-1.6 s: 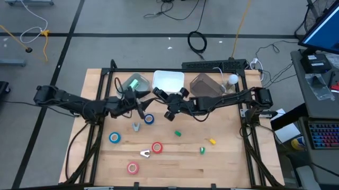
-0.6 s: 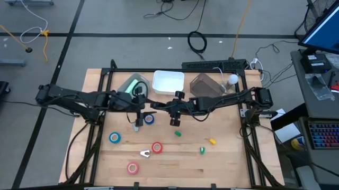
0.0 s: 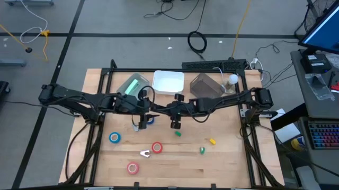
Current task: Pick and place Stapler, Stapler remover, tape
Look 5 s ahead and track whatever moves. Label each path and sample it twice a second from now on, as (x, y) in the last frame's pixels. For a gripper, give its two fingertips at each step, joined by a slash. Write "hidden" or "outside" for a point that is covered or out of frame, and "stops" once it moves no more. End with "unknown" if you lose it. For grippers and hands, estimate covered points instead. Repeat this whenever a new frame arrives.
black stapler: (158, 109) (158, 110) (158, 111) (158, 112) (158, 112) (158, 112) (158, 112) (153, 103) (148, 97) hidden hidden
robot's left gripper: (159, 105)/(159, 114) (158, 106)/(159, 115) (158, 105)/(158, 114) (161, 107)/(161, 116) (161, 107)/(161, 115) (162, 109)/(162, 116) (162, 110)/(162, 115) (155, 107)/(155, 112) (136, 84)/(139, 88) (131, 84)/(135, 87) (132, 84)/(136, 87)
robot's right gripper: (168, 114)/(168, 110) (168, 115)/(169, 111) (167, 117)/(168, 112) (167, 117)/(168, 112) (167, 117)/(168, 112) (167, 117)/(168, 112) (167, 119)/(168, 113) (171, 121)/(172, 113) (181, 122)/(182, 115) (181, 123)/(182, 115) (190, 119)/(191, 111)

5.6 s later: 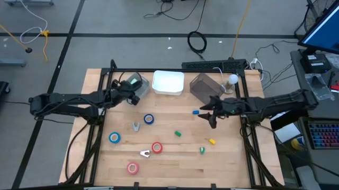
robot's left gripper: (132, 85)/(136, 88) (134, 87)/(138, 89) (136, 88)/(139, 91) (137, 89)/(140, 92) (137, 88)/(139, 91) (137, 101)/(139, 104) (137, 108)/(137, 111) (137, 113)/(137, 117) stops

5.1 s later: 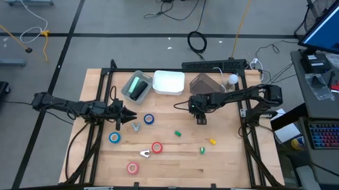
small blue block: hidden hidden hidden hidden (167, 106) (160, 104) stops
robot's left gripper: (137, 115)/(137, 118) (137, 115)/(137, 118) (137, 115)/(137, 118) (137, 113)/(137, 116) (137, 107)/(137, 110) (145, 105)/(145, 109) (155, 105)/(156, 109) (156, 103)/(157, 108) (156, 104)/(157, 108) (157, 104)/(157, 109) (160, 103)/(161, 108)
robot's right gripper: (196, 115)/(197, 109) (197, 115)/(197, 110) (197, 114)/(197, 111) (188, 112)/(188, 110) (164, 109)/(164, 107) (159, 107)/(159, 105) stops

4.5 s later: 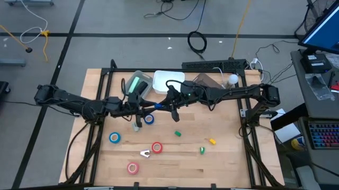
small blue block: (158, 106) (158, 106) (158, 106) (155, 104) (148, 97) hidden hidden hidden hidden hidden (129, 94)
robot's left gripper: (157, 104)/(157, 109) (160, 103)/(161, 108) (160, 104)/(161, 107) (160, 105)/(160, 108) (150, 98)/(151, 101) (142, 86)/(144, 88) (133, 86)/(135, 88) (130, 89)/(132, 91) (130, 90)/(132, 92) (132, 87)/(135, 90) (143, 85)/(145, 87)
robot's right gripper: (158, 108)/(158, 106) (158, 108)/(158, 106) (158, 108)/(158, 106) (158, 109)/(158, 106) (163, 113)/(163, 108) (168, 111)/(169, 107) (183, 105)/(183, 100) (197, 103)/(196, 99) stops

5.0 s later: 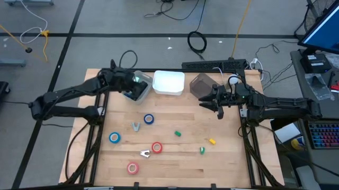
robot's left gripper: (143, 85)/(145, 87) (153, 100)/(154, 103) (154, 107)/(155, 110) (144, 110)/(144, 113) (136, 106)/(137, 108) stops
robot's right gripper: (199, 104)/(199, 100) (199, 104)/(199, 100) (203, 110)/(203, 106) (211, 120)/(211, 117) (224, 130)/(225, 128) (222, 126)/(223, 123) (221, 128)/(223, 123) (219, 132)/(222, 128) (213, 140)/(216, 135) (211, 143)/(216, 138) (211, 144)/(216, 139)

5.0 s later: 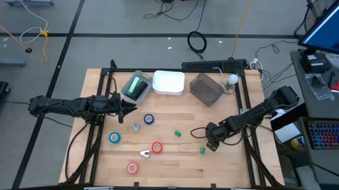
robot's left gripper: (136, 105)/(137, 108) (136, 105)/(137, 108) (136, 105)/(137, 108) (136, 105)/(137, 108) (137, 104)/(137, 107) (143, 105)/(143, 107) (155, 104)/(154, 108) (170, 107)/(170, 113) (175, 106)/(176, 113) stops
robot's right gripper: (211, 144)/(216, 139) (211, 144)/(216, 138) (212, 144)/(216, 139) (214, 142)/(216, 140) (208, 141)/(209, 140) (184, 116)/(185, 115) (178, 109)/(178, 109) (177, 109)/(177, 108) (177, 112)/(177, 111) stops

